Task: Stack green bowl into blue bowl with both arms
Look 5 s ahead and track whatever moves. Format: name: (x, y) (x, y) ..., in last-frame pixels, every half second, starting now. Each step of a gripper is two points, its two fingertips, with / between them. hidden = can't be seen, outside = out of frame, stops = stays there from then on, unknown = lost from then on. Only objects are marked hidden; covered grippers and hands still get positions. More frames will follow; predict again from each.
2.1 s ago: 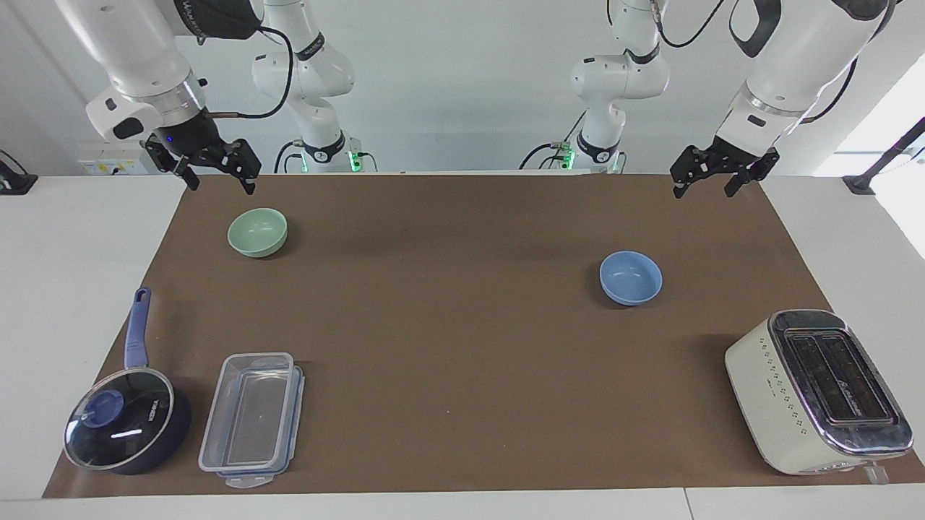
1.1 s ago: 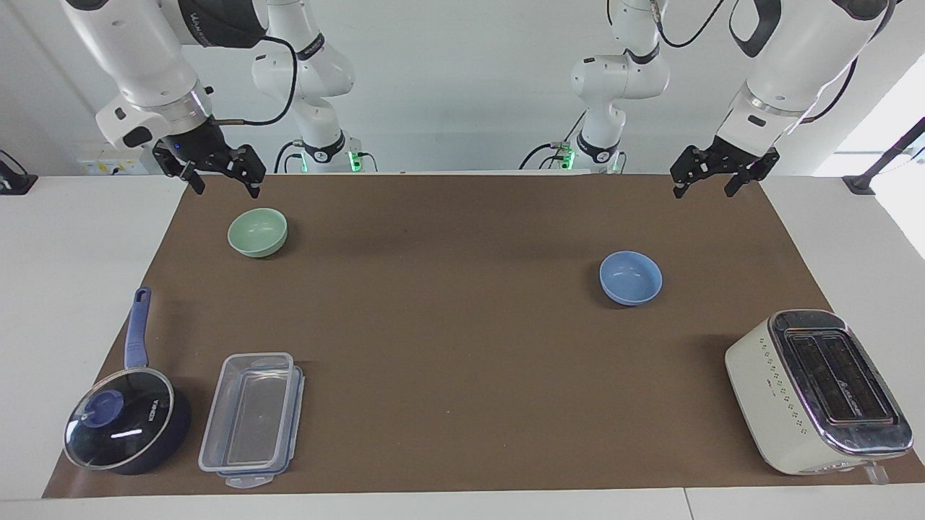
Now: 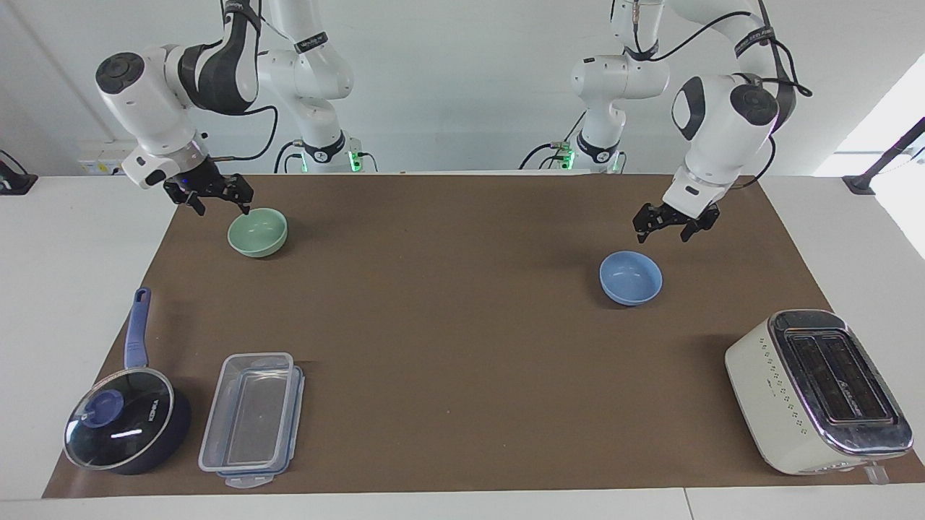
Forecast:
green bowl: (257, 233) (257, 233) (257, 233) (254, 230) (248, 224) (240, 221) (258, 218) (304, 219) (373, 222) (430, 243) (449, 239)
blue bowl: (630, 277) (630, 277) (630, 277) (617, 275) (589, 269) (510, 253) (453, 248) (444, 250) stops
robot's left gripper: (638, 257)/(677, 256) (636, 275)/(673, 275) (642, 281)/(671, 282) (659, 282)/(661, 283) (634, 268)/(637, 268) (497, 245)/(499, 245) (472, 247)/(474, 247) (464, 249)/(473, 249) (510, 255)/(548, 249) (613, 251)/(652, 246) (661, 206)/(706, 202)
robot's right gripper: (200, 224)/(240, 221) (213, 238)/(250, 234) (222, 239)/(252, 236) (230, 236)/(232, 236) (221, 229)/(224, 229) (206, 223)/(208, 223) (217, 216)/(219, 216) (276, 219)/(279, 219) (342, 221)/(344, 221) (403, 242)/(405, 242) (423, 239)/(425, 239)

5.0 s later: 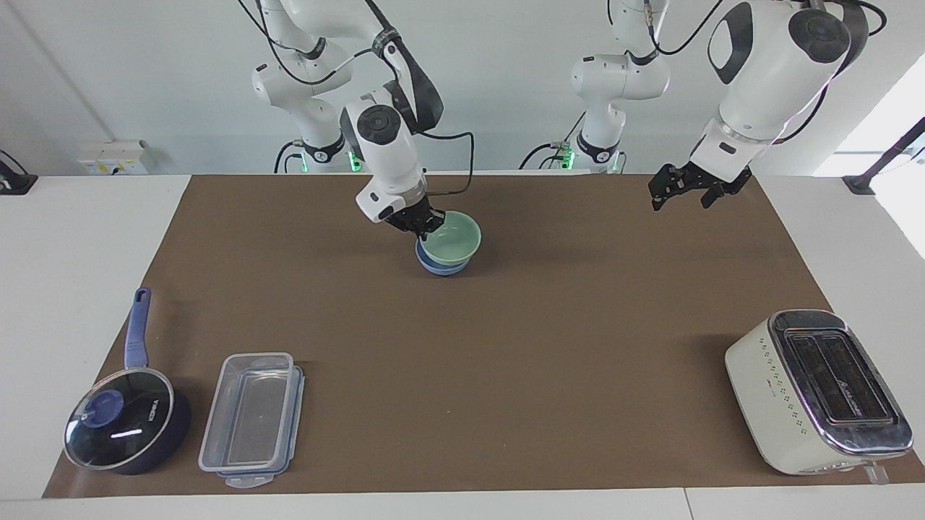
robot's left gripper: (661, 204)/(707, 201) (670, 200)/(715, 198) (677, 191)/(724, 189) stops
robot's right gripper: (423, 238)/(425, 238) (419, 237)/(421, 237) (418, 239)/(419, 239) (416, 239)/(420, 239) (399, 233)/(430, 234) (321, 220)/(359, 221) (247, 218)/(289, 223) (221, 213)/(266, 220) (203, 207)/(250, 214) (190, 199)/(240, 205) (194, 198)/(243, 204)

